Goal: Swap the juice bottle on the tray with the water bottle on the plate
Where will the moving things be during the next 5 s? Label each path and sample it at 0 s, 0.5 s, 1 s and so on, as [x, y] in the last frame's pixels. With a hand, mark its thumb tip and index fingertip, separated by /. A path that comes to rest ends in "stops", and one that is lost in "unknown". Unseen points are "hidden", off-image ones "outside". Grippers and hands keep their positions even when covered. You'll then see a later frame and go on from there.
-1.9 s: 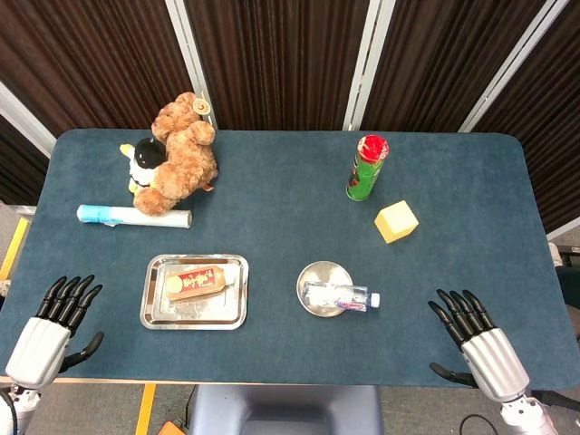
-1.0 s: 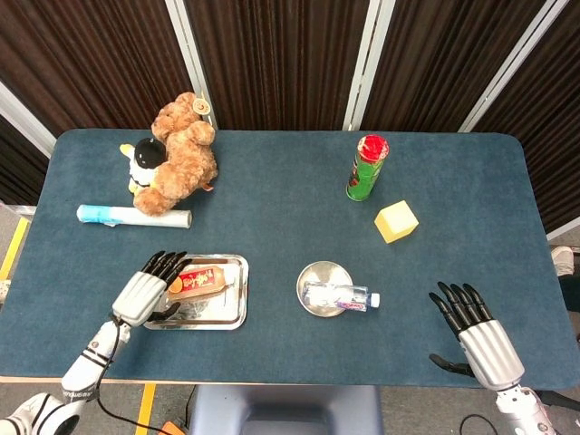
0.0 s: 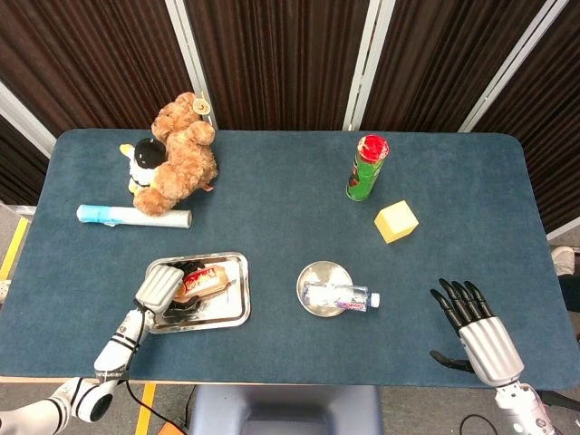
brown juice bottle with red label: [201, 283] [240, 253] [269, 240] [278, 236] stops
clear water bottle: [340, 296] [340, 296] [340, 296] [340, 296] [340, 296] [340, 296] [340, 293] [339, 300] [309, 328] [288, 331] [285, 324]
left robot hand: [198, 298]/[203, 266] [231, 271]/[241, 237] [261, 257]/[271, 224] [269, 250]/[283, 214] [227, 280]/[244, 238] [135, 319]/[139, 271] [111, 323]/[112, 274] [108, 323]/[108, 273] [104, 321]/[102, 271] [100, 319]/[99, 270] [100, 317]/[98, 268]
right robot hand: [431, 353]/[431, 290] [431, 352]/[432, 289] [434, 348]/[435, 286] [431, 351]/[430, 288] [398, 345]/[396, 283] [341, 327]/[337, 281] [323, 313]/[321, 275] [320, 312]/[318, 275] [290, 343]/[283, 307] [276, 356]/[258, 316] [277, 315]/[262, 268]

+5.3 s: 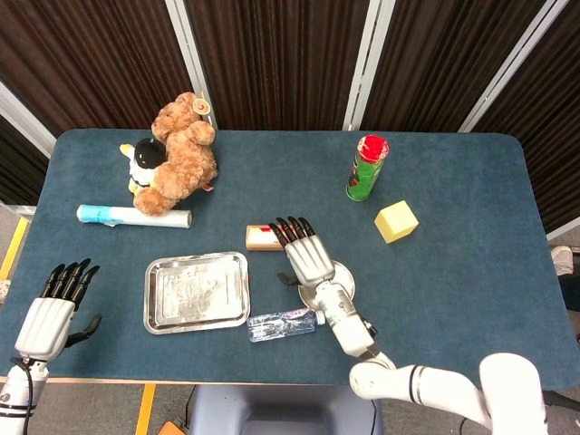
brown juice bottle with red label: [277, 237] [277, 237] [277, 241] [279, 240] [320, 267] [342, 284] stops
left robot hand: [100, 315]/[98, 266] [92, 309]/[91, 261] [92, 308]/[90, 260] [96, 311]/[95, 263] [107, 320]/[109, 271] [109, 322]/[111, 274] [139, 336]/[148, 288] [197, 359]/[218, 313] [250, 361]/[275, 318] [271, 349]/[292, 312] [275, 338]/[292, 307]
right robot hand: [278, 275]/[270, 225] [273, 257]/[266, 211] [268, 257]/[266, 221] [274, 255]/[271, 218] [313, 282]/[309, 245] [332, 300]/[322, 254] [365, 317]/[359, 260] [418, 335]/[423, 272] [436, 340]/[443, 275] stops

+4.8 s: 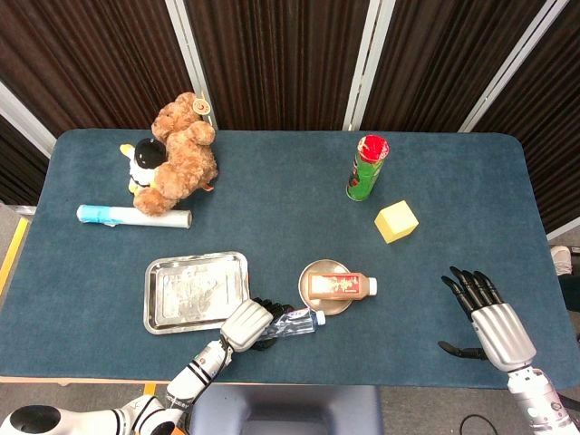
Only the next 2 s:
clear water bottle: [285, 324] [285, 317] [218, 291] [197, 280] [199, 271]
left robot hand: [275, 341]/[293, 310] [275, 334]/[291, 302] [206, 308]/[222, 276] [178, 303]/[192, 264] [173, 303]/[186, 257]
right robot hand: [439, 343]/[442, 277] [436, 346]/[438, 281] [430, 354]/[428, 289] stops

